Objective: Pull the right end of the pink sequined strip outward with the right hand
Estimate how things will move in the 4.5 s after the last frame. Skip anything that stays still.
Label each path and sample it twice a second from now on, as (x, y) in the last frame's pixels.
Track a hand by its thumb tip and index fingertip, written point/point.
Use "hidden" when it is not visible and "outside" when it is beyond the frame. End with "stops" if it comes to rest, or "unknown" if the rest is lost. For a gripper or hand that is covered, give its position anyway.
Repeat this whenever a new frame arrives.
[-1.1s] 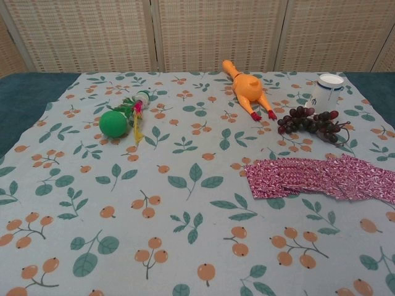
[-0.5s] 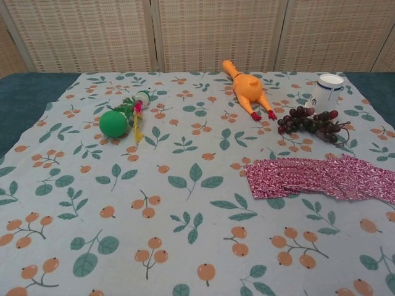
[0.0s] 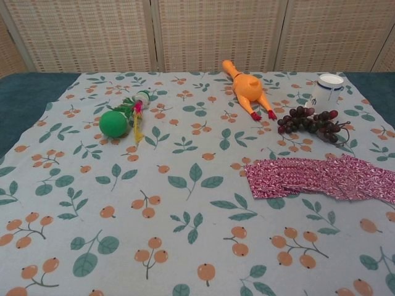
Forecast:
pink patterned playing card: (387, 185) (387, 185) (386, 186) (394, 194) hidden hidden hidden hidden hidden hidden
pink patterned playing card: (359, 179) (359, 179) (359, 179) (359, 179) (359, 179) (359, 179) (359, 179) (361, 177) (368, 170) (393, 173)
right robot hand: outside (394, 192)/(382, 177) (394, 195)/(378, 181) outside outside outside (394, 186)/(371, 172) (394, 186)/(365, 172) (394, 185)/(373, 170) outside

